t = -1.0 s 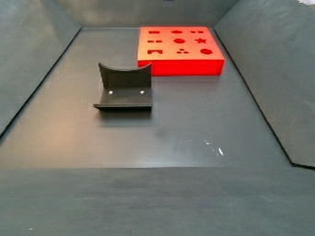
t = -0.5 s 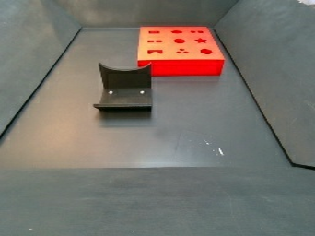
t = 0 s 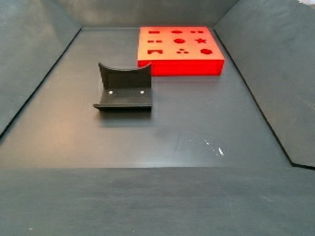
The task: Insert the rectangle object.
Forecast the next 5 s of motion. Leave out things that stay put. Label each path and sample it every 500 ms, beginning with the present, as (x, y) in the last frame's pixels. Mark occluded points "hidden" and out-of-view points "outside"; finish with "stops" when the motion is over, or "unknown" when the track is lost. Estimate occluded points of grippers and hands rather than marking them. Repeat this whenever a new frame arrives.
blue rectangular peg: hidden (150, 3) (145, 10) (152, 13) (153, 15) (153, 16) (153, 16) (153, 16) (156, 16) stops

